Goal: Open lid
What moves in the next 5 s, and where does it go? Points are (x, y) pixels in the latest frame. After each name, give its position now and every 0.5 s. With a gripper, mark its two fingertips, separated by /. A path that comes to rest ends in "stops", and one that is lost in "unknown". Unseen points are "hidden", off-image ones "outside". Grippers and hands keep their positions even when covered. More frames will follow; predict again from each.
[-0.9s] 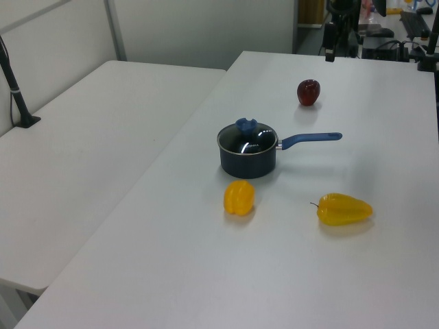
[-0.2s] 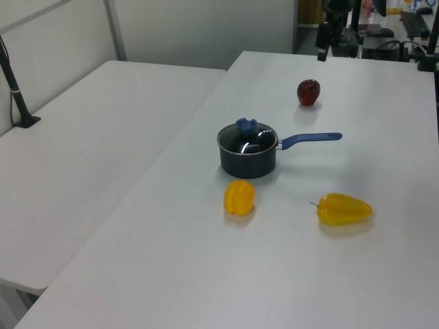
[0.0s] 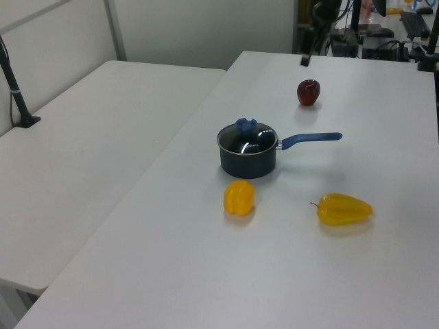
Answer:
glass pot lid with blue knob: (247, 137) (247, 137) (247, 137) (247, 137) (247, 137) (247, 137) (247, 137) (247, 137) (247, 137) (246, 128) (280, 104)
gripper: (316, 52)/(304, 65) (274, 79)/(264, 92) (256, 103)/(246, 117) (252, 113)/(242, 127) (250, 117)/(243, 129) (249, 118)/(242, 130) (250, 118)/(243, 130) (251, 119)/(243, 131) (249, 122)/(243, 131) (249, 112)/(242, 121) (280, 86)/(272, 94)

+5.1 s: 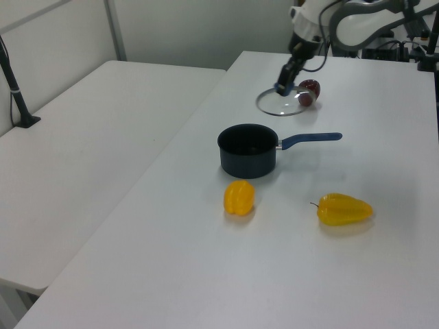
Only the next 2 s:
glass pot lid with blue knob: (286, 100) (313, 123) (303, 138) stops
gripper: (288, 85)/(280, 93) (316, 110)/(307, 117) (306, 124)/(298, 132) (305, 114)/(293, 125) (318, 68)/(305, 81)

